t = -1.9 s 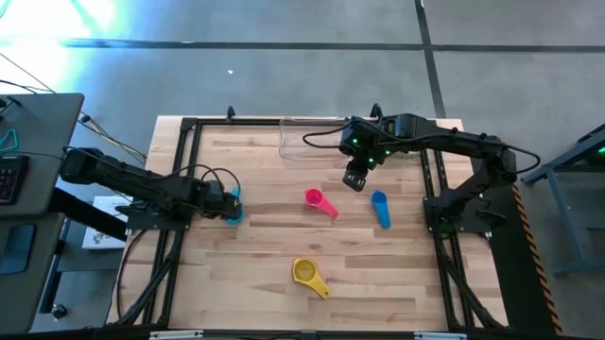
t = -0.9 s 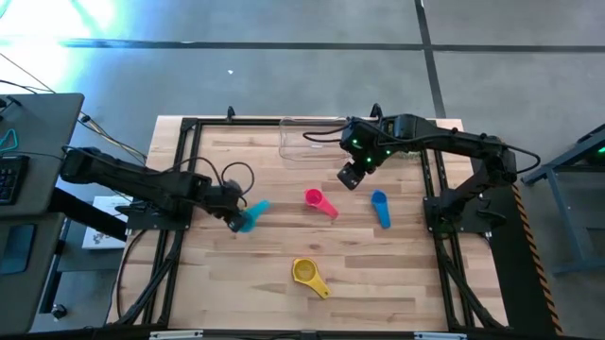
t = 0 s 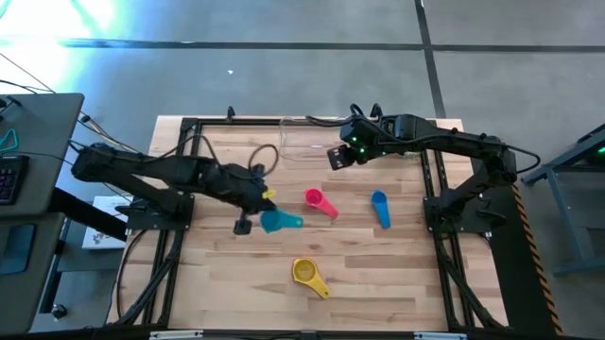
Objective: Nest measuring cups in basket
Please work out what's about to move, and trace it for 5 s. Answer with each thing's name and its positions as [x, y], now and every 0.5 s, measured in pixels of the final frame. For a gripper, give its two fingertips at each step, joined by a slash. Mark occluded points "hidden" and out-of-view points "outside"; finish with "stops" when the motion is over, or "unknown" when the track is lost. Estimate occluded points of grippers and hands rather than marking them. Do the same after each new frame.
teal measuring cup: [279, 221] [297, 254] [307, 274] stops
robot's left gripper: [275, 209]/[275, 209] [297, 239]/[297, 239] [312, 256]/[312, 256] [311, 263]/[311, 263] [311, 264]/[310, 264] [309, 264]/[309, 264] [310, 262]/[308, 265] [305, 249]/[303, 254] [292, 235]/[290, 239] [280, 218]/[278, 223] [246, 204]/[246, 209]
robot's right gripper: [338, 158]/[344, 156] [338, 157]/[345, 156] [338, 157]/[345, 156] [339, 157]/[345, 155] [339, 157]/[346, 156] [340, 157]/[346, 156] [340, 157]/[346, 156] [339, 159]/[346, 157] [338, 163]/[345, 159] [340, 169]/[348, 164] [329, 185]/[338, 180]

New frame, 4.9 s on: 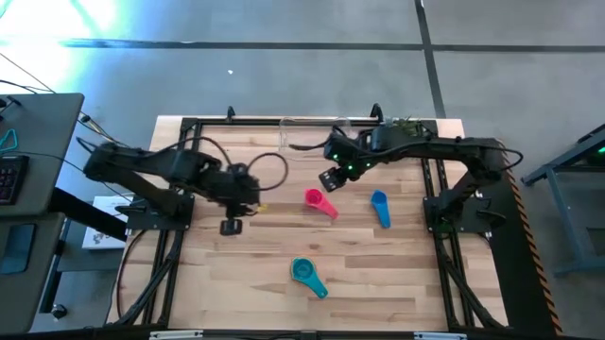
pink measuring cup: [320, 203] [320, 203] [320, 203] [320, 203] [320, 203] [320, 203] [322, 209] [320, 236] [315, 264] [302, 270] [302, 272]
robot's left gripper: [253, 206]/[253, 211] [228, 206]/[228, 211] [221, 205]/[221, 210] [222, 205]/[222, 210] [223, 200]/[223, 205] stops
robot's right gripper: [332, 182]/[341, 177] [322, 197]/[331, 192] [319, 196]/[328, 192] [318, 193]/[326, 188] [318, 195]/[324, 190] [320, 194]/[321, 193] [323, 200]/[323, 200] [320, 224]/[320, 224] [315, 249]/[315, 249] [301, 260]/[301, 260] [302, 253]/[302, 253]

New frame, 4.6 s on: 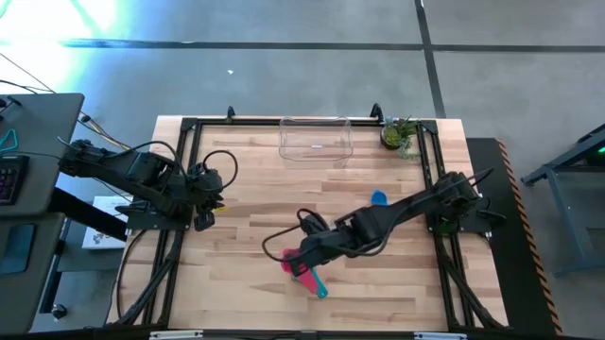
pink measuring cup: [299, 270] [303, 273] [307, 276] [311, 279] [310, 278] [310, 277] stops
robot's right gripper: [299, 257]/[299, 257] [302, 258]/[302, 258] [305, 265]/[305, 265] [310, 264]/[310, 264] [310, 265]/[310, 265] [309, 264]/[311, 263] [308, 266]/[313, 263] [322, 262]/[327, 259] [323, 275]/[328, 272] [321, 281]/[326, 278] [338, 265]/[343, 262]

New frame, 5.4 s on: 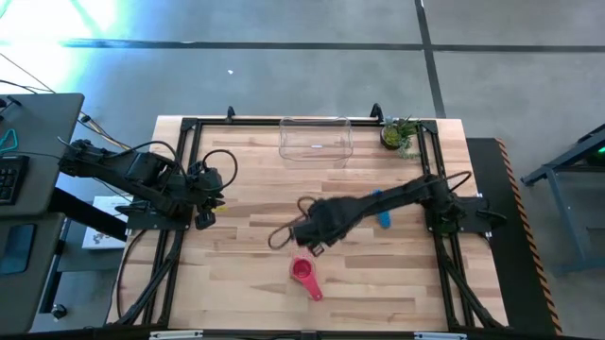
blue measuring cup: [381, 208] [381, 208] [381, 208] [381, 208] [381, 208] [381, 208] [380, 208] [376, 207] [357, 205] [340, 211] [326, 241]
robot's left gripper: [223, 198]/[224, 203] [223, 197]/[224, 202] [224, 192]/[225, 197] [224, 188]/[226, 192] [224, 183]/[226, 188] stops
robot's right gripper: [333, 234]/[337, 230] [333, 187]/[337, 183] [369, 162]/[373, 159] [387, 174]/[392, 172] [387, 192]/[394, 190] [385, 197]/[392, 196] [383, 201]/[388, 200] [378, 200]/[378, 200] [356, 197]/[356, 197] [339, 196]/[339, 196] [320, 228]/[320, 228]

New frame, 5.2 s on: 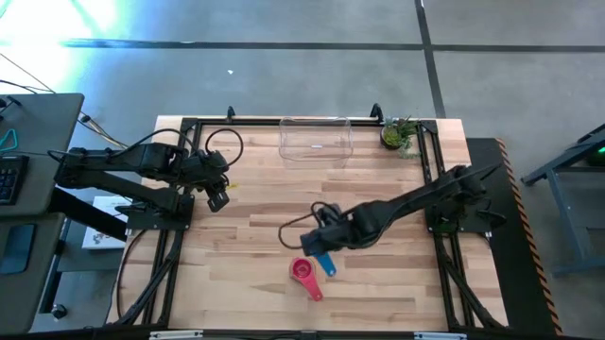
blue measuring cup: [320, 255] [308, 271] [303, 277] stops
robot's right gripper: [320, 241]/[320, 241] [306, 262]/[306, 262] [299, 260]/[299, 260] [306, 268]/[306, 268] [308, 272]/[308, 272] [308, 266]/[308, 266] [307, 267]/[308, 267] [305, 265]/[309, 265] [307, 266]/[311, 265] [308, 263]/[312, 261] [300, 279]/[306, 277]

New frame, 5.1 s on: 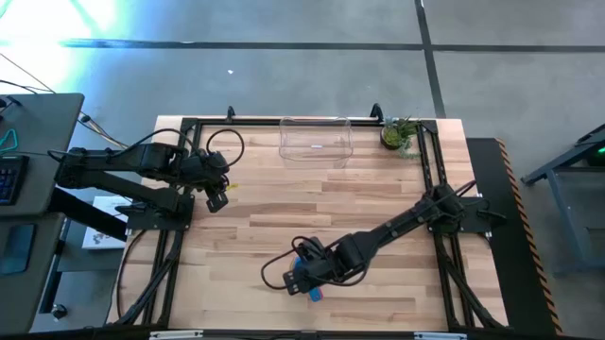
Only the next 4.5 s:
blue measuring cup: [306, 279] [306, 279] [306, 279] [306, 279] [306, 279] [307, 278] [309, 275] [308, 270] [302, 254] [297, 231]
robot's right gripper: [299, 280]/[306, 277] [302, 283]/[314, 279] [308, 284]/[320, 279] [306, 290]/[320, 284] [303, 294]/[320, 285] [304, 290]/[319, 283] [311, 289]/[318, 286] [310, 289]/[317, 286] [311, 272]/[318, 267] [314, 235]/[319, 228]

